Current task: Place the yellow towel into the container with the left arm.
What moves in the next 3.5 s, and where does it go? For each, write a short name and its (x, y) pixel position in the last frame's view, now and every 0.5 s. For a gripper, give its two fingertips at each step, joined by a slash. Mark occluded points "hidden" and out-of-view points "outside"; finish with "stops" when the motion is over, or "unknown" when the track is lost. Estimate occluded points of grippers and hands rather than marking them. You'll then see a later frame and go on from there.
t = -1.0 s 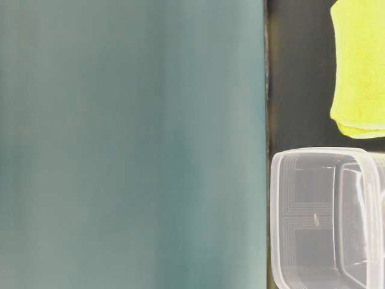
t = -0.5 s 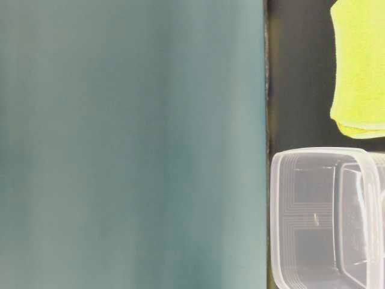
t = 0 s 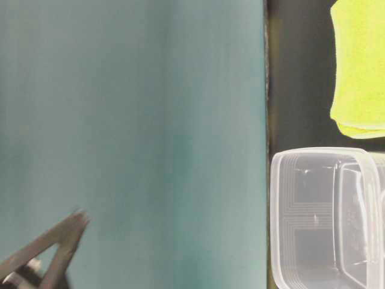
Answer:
yellow towel: (365, 66) (365, 66) (365, 66) (368, 56) (318, 58) (172, 110) (208, 214) (257, 237)
black robot gripper: (88, 217)/(82, 211) (199, 109)/(196, 103) (330, 72)/(328, 66) (384, 49)/(383, 43) (318, 61)/(317, 55) (147, 127)/(144, 122) (186, 230)/(182, 225) (235, 255)/(231, 250)

